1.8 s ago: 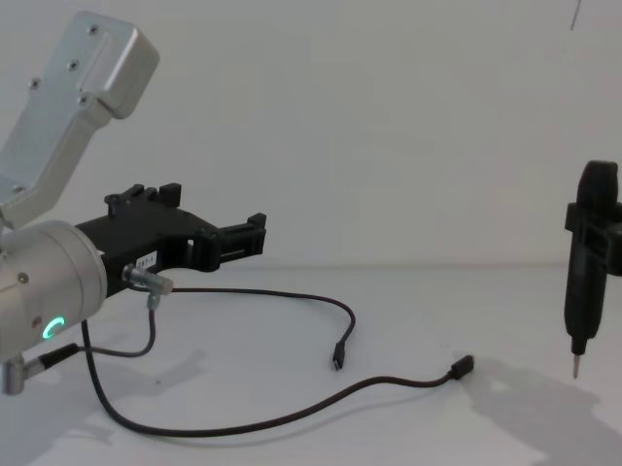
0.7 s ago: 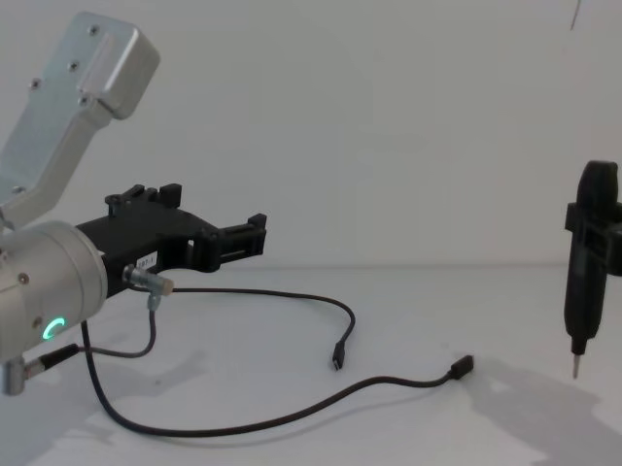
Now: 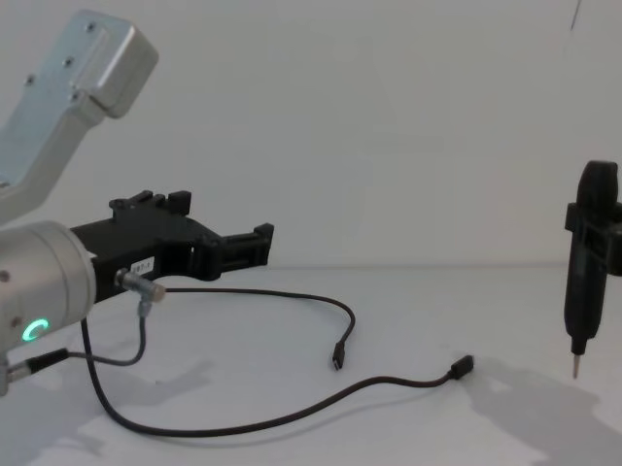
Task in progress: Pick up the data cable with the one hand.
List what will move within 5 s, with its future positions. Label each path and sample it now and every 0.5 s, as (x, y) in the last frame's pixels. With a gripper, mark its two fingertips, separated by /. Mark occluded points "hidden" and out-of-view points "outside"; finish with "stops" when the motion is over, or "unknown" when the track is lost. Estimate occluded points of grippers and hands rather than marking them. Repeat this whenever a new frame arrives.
left gripper: (265, 241)/(181, 205) (275, 266)/(198, 225) (303, 304)/(227, 265) (329, 345)/(254, 306) (348, 386)/(274, 347) (370, 397)/(297, 358) (393, 408)/(320, 370) (409, 416)/(341, 379) (400, 409)/(355, 384) (391, 402)/(369, 388) (385, 398)/(377, 390)

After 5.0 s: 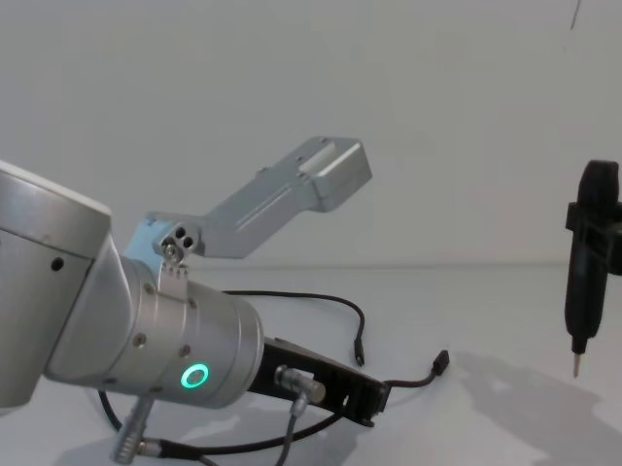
black data cable: (257, 371) (259, 364) (262, 346) (262, 340) (261, 334) (260, 328) stops
black voltage tester pen: (590, 257) (609, 179) (615, 77) (588, 75) (561, 73) (534, 71) (524, 90) (516, 106) (512, 115) (508, 122) (506, 124)
left gripper: (385, 398)/(377, 390) (390, 382)/(382, 375) (376, 339)/(367, 331) (368, 327)/(360, 318) (361, 315)/(352, 306) (353, 303)/(345, 293) stops
right gripper: (573, 217)/(601, 213) (598, 137)/(620, 135) (611, 22)/(620, 24) (583, 21)/(597, 24) (556, 20)/(573, 23) (528, 18)/(549, 22) (517, 41)/(538, 44) (508, 59)/(530, 61) (503, 69)/(525, 71) (499, 78)/(522, 80) (496, 80)/(519, 81)

